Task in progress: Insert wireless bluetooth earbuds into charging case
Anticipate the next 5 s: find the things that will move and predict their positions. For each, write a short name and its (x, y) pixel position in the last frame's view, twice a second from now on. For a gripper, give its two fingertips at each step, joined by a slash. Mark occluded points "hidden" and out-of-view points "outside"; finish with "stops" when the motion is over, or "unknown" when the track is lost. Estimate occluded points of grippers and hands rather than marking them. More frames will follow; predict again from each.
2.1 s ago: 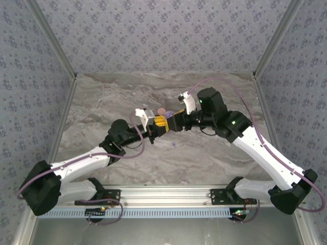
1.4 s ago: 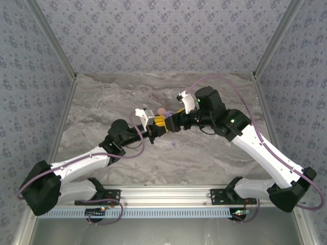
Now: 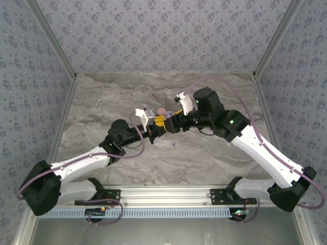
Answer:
purple round charging case: (170, 116) (168, 115) (145, 110) (135, 111) (135, 111) (141, 114) (152, 117) (163, 121) (168, 122) stops
robot's left gripper: (169, 118)/(170, 121) (167, 117)/(168, 120) (142, 112)/(145, 114) (134, 113)/(137, 114) (134, 114)/(137, 115) (134, 114)/(136, 115) (139, 114)/(142, 116) (162, 123)/(163, 125) (168, 122)/(169, 125) stops
robot's right gripper: (164, 122)/(173, 116) (165, 120)/(176, 113) (182, 124)/(193, 122) (173, 143)/(182, 140) (171, 145)/(177, 142) (172, 144)/(175, 143) (172, 126)/(176, 125) (176, 112)/(179, 113) (172, 114)/(175, 114) (170, 114)/(174, 115) (170, 116)/(174, 117)

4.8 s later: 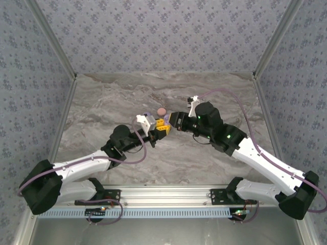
purple round charging case: (169, 120) (168, 120) (169, 120) (172, 120) (174, 120) (176, 120) (178, 120) (175, 124) hidden hidden hidden
small purple earbud: hidden hidden (170, 121) hidden hidden (178, 121) hidden hidden hidden hidden hidden
robot's left gripper: (168, 121)/(170, 124) (167, 121)/(169, 124) (168, 122)/(169, 125) (171, 122)/(172, 125) (174, 122)/(175, 125) (175, 122)/(177, 125) (176, 122)/(177, 125) (174, 122)/(175, 125) (144, 123)/(147, 124) (145, 133)/(147, 133) (137, 131)/(147, 130)
robot's right gripper: (170, 116)/(173, 116) (169, 116)/(175, 117) (173, 116)/(186, 114) (165, 123)/(174, 119) (169, 127)/(177, 120) (166, 125)/(176, 118) (169, 124)/(178, 116) (173, 120)/(186, 113) (190, 112)/(207, 112) (193, 115)/(210, 117) (200, 116)/(217, 118)

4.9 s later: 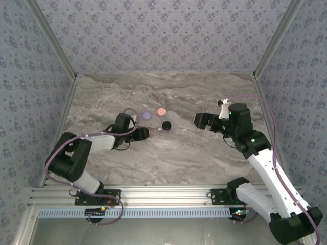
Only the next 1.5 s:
robot's left gripper: (140, 133)/(149, 131) (111, 119)/(126, 116) (90, 124)/(110, 121) (94, 122)/(112, 122)
robot's right gripper: (197, 116)/(213, 118) (223, 113)/(241, 117) (224, 123)/(241, 127) (219, 119)/(236, 120)

